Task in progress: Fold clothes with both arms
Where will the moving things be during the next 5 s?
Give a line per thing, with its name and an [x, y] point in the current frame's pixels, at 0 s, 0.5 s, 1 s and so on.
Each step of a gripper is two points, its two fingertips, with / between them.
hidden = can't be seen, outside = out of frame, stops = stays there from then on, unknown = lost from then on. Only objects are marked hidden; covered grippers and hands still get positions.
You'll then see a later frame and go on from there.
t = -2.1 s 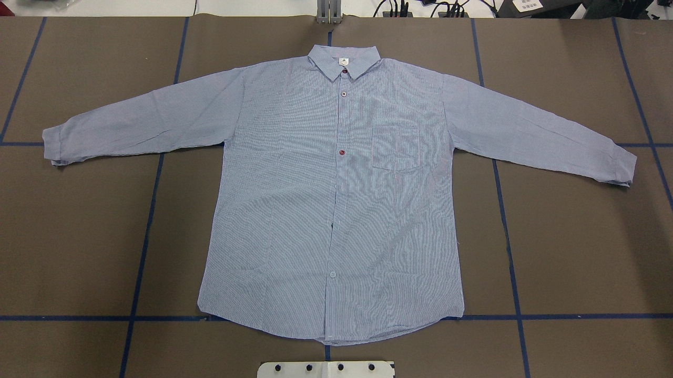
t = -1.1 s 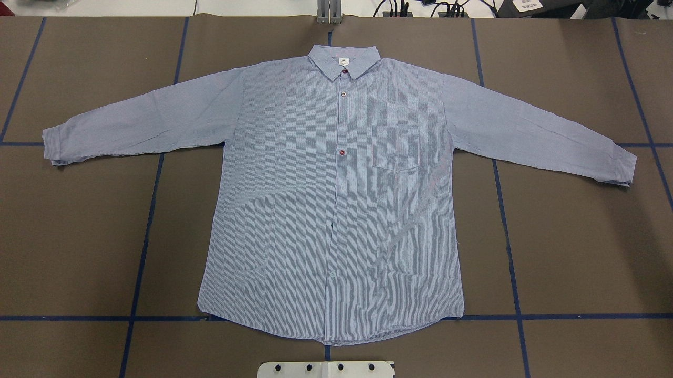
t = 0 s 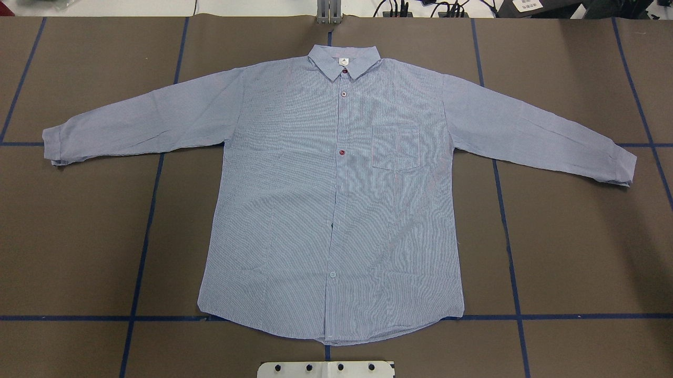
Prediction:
robot's right gripper: outside [656, 125]/outside [649, 137]/outside [623, 157]/[654, 160] [618, 174]/[642, 175] [618, 178]/[639, 178] [620, 179]/[639, 179] [624, 177]/[625, 177] [613, 161]/[613, 161] [552, 104]/[552, 104] [419, 73]/[419, 73]

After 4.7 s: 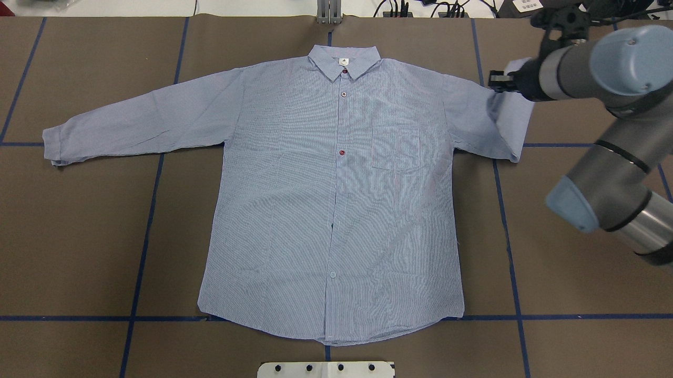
robot's right gripper: [495, 87]/[495, 87] [372, 66]/[372, 66] [309, 72]/[309, 72] [280, 88]/[281, 88] [266, 98]/[267, 98] [249, 102]/[272, 103] [265, 68]/[307, 69] [377, 29]/[421, 25] [511, 45]/[554, 34] [569, 67]/[612, 56] [573, 68]/[616, 58]

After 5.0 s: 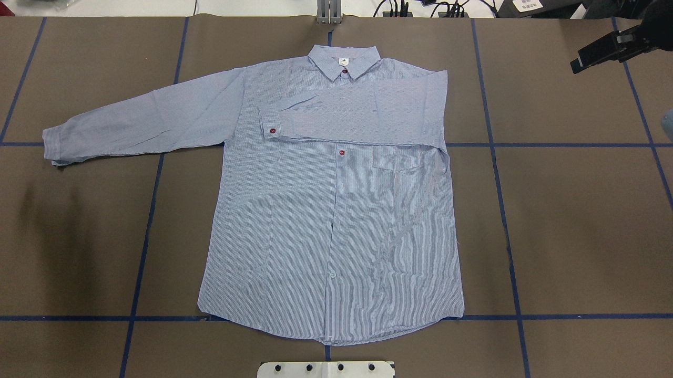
blue striped shirt: [314, 188] [314, 188] [314, 188] [314, 188] [314, 188] [314, 188] [314, 188] [320, 189] [326, 191] [330, 194] [333, 196]
robot's left gripper: outside outside/[12, 131] [17, 138]/[46, 135] [44, 148]/[70, 144] [42, 152]/[68, 148] [52, 151]/[63, 149] [68, 150]/[68, 150] [115, 120]/[115, 120] [210, 86]/[210, 86] [280, 79]/[280, 78] [322, 86]/[323, 86]

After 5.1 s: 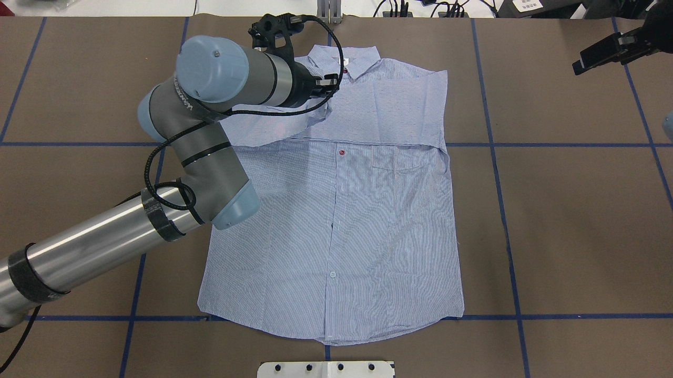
robot's left gripper: [331, 93]/[332, 93] [361, 110]/[362, 110] [367, 124]/[391, 119] [338, 134]/[380, 136] [267, 134]/[307, 140] [172, 166]/[212, 173] [158, 225]/[199, 224] [177, 285]/[217, 280] [191, 293]/[227, 288] [204, 291]/[225, 289] [198, 292]/[219, 290]
robot's right gripper: [576, 70]/[618, 60] [575, 70]/[618, 60] [576, 71]/[619, 62] [563, 71]/[608, 67] [487, 119]/[534, 123] [435, 191]/[482, 200] [416, 232]/[462, 239] stops

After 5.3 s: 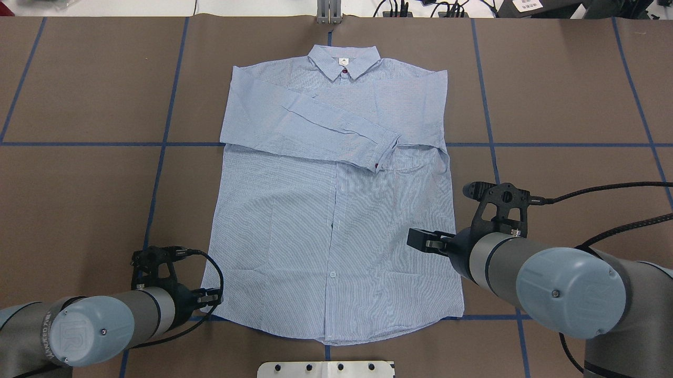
blue striped shirt: [334, 197] [334, 197] [334, 197] [334, 197] [334, 197] [334, 197] [334, 197] [334, 197] [335, 198] [326, 240] [322, 212]
robot's left gripper: [198, 294]/[220, 291] [202, 297]/[219, 295] [212, 295]/[213, 295] [216, 295]/[217, 295] [217, 294]/[218, 294] [217, 294]/[218, 294] [217, 293]/[217, 293] [217, 293]/[218, 293] [221, 294]/[222, 294] [190, 319]/[191, 319] [176, 247]/[177, 247]
robot's right gripper: [416, 235]/[462, 242] [417, 236]/[463, 243] [423, 244]/[468, 251] [449, 267]/[491, 274] [455, 288]/[491, 297] [456, 298]/[477, 304] [447, 305]/[468, 310] [450, 305]/[461, 307] [451, 301]/[451, 301] [477, 285]/[478, 286] [467, 231]/[468, 231]

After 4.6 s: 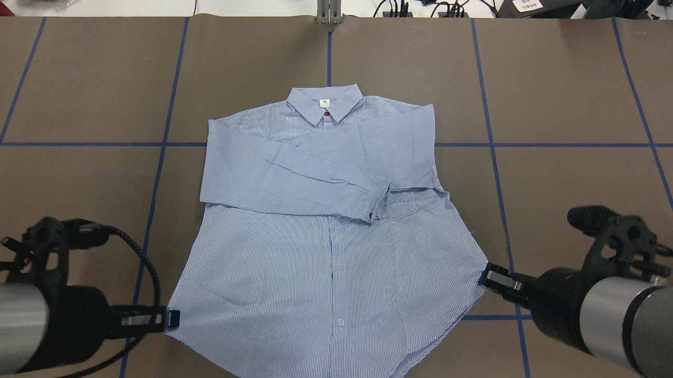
blue striped shirt: [325, 247] [322, 205] [322, 176] [325, 171] [325, 168] stops
robot's left gripper: [181, 316]/[182, 316] [181, 229]/[182, 229] [182, 155]/[183, 155] [215, 126]/[216, 126] [227, 109]/[228, 109] [221, 116]/[221, 116] [214, 116]/[215, 116] [211, 111]/[212, 111] [197, 102]/[221, 108] [181, 137]/[216, 144] [196, 191]/[231, 195]
robot's right gripper: [481, 280]/[481, 280] [459, 217]/[460, 218] [438, 137]/[439, 137] [426, 100]/[427, 100] [411, 95]/[411, 95] [417, 102]/[417, 102] [425, 101]/[426, 102] [434, 100]/[435, 100] [422, 96]/[442, 100] [413, 94]/[449, 101] [412, 93]/[448, 101]

